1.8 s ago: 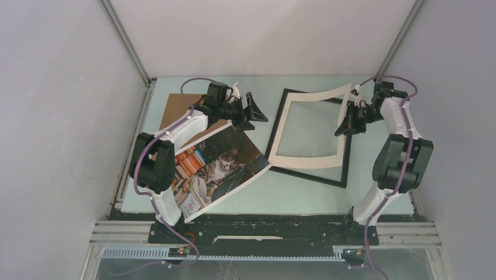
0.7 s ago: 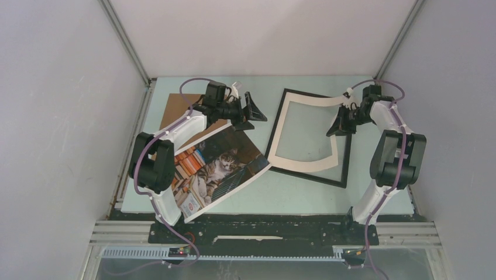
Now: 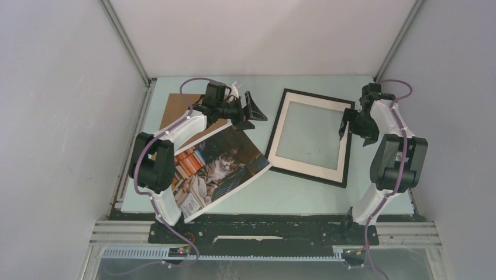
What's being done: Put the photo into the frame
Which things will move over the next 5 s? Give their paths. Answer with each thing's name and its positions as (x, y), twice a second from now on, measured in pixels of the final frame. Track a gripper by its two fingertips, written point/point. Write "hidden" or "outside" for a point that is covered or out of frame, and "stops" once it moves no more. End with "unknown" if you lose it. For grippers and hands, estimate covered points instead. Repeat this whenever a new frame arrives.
cat photo: (213, 169) (213, 169) (213, 169) (212, 168) (224, 146) (236, 145) (247, 145) (263, 131) (279, 116) (287, 122) (295, 128)
robot's left gripper: (255, 127)/(266, 119) (244, 122)/(257, 115) (224, 134)/(240, 130) (219, 136)/(235, 132) (228, 137)/(245, 140) (247, 131)/(268, 143) (254, 140)/(259, 143) (265, 120)/(265, 120) (299, 81)/(299, 81) (299, 93)/(299, 93) (285, 109)/(285, 109)
robot's right gripper: (343, 139)/(364, 145) (299, 141)/(317, 145) (264, 166)/(275, 173) (257, 169)/(259, 171) (256, 136)/(256, 136) (278, 124)/(278, 124) (286, 125)/(286, 125) (322, 91)/(329, 105) (374, 91)/(389, 102) (356, 103)/(369, 116) (353, 76)/(365, 90)

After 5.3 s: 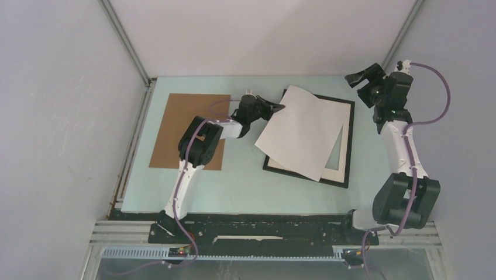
cat photo: (301, 132) (301, 129) (303, 130) (306, 134) (309, 132) (308, 129) (313, 125) (313, 128) (315, 127) stops
robot's left gripper: (284, 106)/(284, 106) (282, 97)/(282, 97) (282, 105)/(281, 100) (277, 116)/(284, 109) (291, 121)/(299, 117) (291, 117)/(292, 116) (300, 112)/(300, 112) (298, 119)/(298, 119) (303, 114)/(303, 114) stops
robot's right gripper: (348, 77)/(359, 90) (351, 81)/(362, 94) (353, 84)/(363, 98) (351, 84)/(361, 98) stops

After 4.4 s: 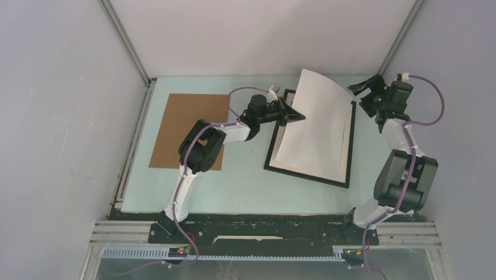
robot's left gripper: (305, 117)/(305, 117) (304, 116)/(304, 116) (307, 114)/(307, 114) (304, 119)/(305, 117) (292, 124)/(294, 123) (295, 122)/(295, 122) (302, 122)/(302, 122) (301, 124)/(301, 124) (302, 121)/(302, 121) stops
robot's right gripper: (351, 88)/(361, 102) (351, 88)/(361, 102) (350, 88)/(360, 103) (351, 88)/(360, 103) (352, 88)/(361, 103) (352, 89)/(361, 103) (353, 89)/(362, 103) (355, 89)/(364, 104) (370, 82)/(380, 98) (369, 85)/(379, 101) (368, 87)/(377, 102)

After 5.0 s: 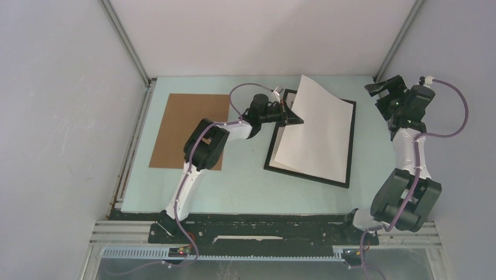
brown backing board: (192, 131) (192, 131) (192, 131) (192, 131) (192, 131) (192, 131) (192, 131) (192, 131) (194, 130) (206, 128) (217, 131)
robot's left gripper: (304, 121)/(304, 121) (296, 128)/(298, 127) (285, 126)/(295, 124) (286, 112)/(303, 114) (263, 111)/(283, 116) (212, 128)/(233, 128) (150, 138)/(165, 124) (148, 141)/(161, 127) (155, 138)/(165, 123) (174, 140)/(184, 124) (182, 143)/(192, 128)
robot's right gripper: (368, 87)/(377, 102) (368, 88)/(377, 104) (370, 90)/(377, 106) (369, 89)/(376, 105) (363, 90)/(370, 105) (315, 84)/(326, 96) (246, 104)/(256, 113) (230, 116)/(242, 124) (227, 123)/(240, 130) (233, 127)/(247, 133) (238, 133)/(251, 138)

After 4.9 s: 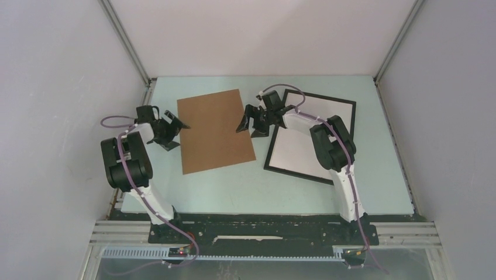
brown backing board: (214, 130) (242, 135) (242, 135) (242, 134) (241, 135) (242, 136) (247, 138) (262, 140) (278, 141) (279, 140) (283, 134)
robot's left gripper: (181, 144)/(190, 128) (205, 152)/(214, 137) (200, 155)/(212, 141) (205, 156)/(217, 142) (207, 148)/(217, 134) (203, 145)/(214, 131) (206, 153)/(219, 140) (232, 165)/(244, 153) (242, 163)/(253, 151) (244, 164)/(255, 153) (248, 166)/(259, 156)
robot's right gripper: (237, 131)/(250, 136) (237, 127)/(249, 132) (263, 143)/(281, 144) (261, 144)/(279, 145) (260, 143)/(277, 147) (259, 150)/(274, 156) (262, 142)/(278, 148) (288, 143)/(302, 150) (302, 149)/(313, 158) (310, 147)/(312, 149) (306, 143)/(306, 143)

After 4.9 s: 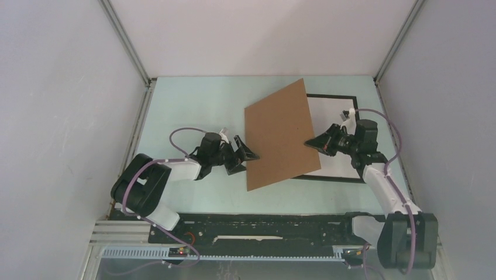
cat photo: (322, 137) (322, 137) (322, 137) (322, 137) (322, 137) (322, 137) (312, 139) (301, 143) (297, 144) stops
black picture frame: (322, 137) (322, 137) (322, 137) (322, 137) (322, 137) (322, 137) (312, 139) (301, 143) (297, 144) stops
brown backing board: (280, 137) (307, 110) (349, 108) (338, 113) (330, 118) (344, 116) (320, 128) (306, 132) (302, 131) (299, 131) (295, 134)
robot's left gripper: (247, 167)/(259, 157) (242, 152)/(256, 146) (273, 148)/(284, 146) (280, 148)/(286, 147) (272, 150)/(279, 149) (277, 153)/(288, 152) (272, 152)/(278, 152) (251, 159)/(257, 158) (251, 165)/(257, 165) (246, 162)/(259, 160) (253, 164)/(264, 161)
robot's right gripper: (305, 143)/(305, 143) (334, 123)/(334, 123) (370, 121)/(370, 121) (367, 122)/(367, 122) (352, 128)/(352, 128) (369, 124)/(369, 124) (345, 131)/(345, 131) (332, 138)/(332, 138) (330, 138)/(330, 138) (327, 141)/(327, 141) (321, 145)/(321, 145)

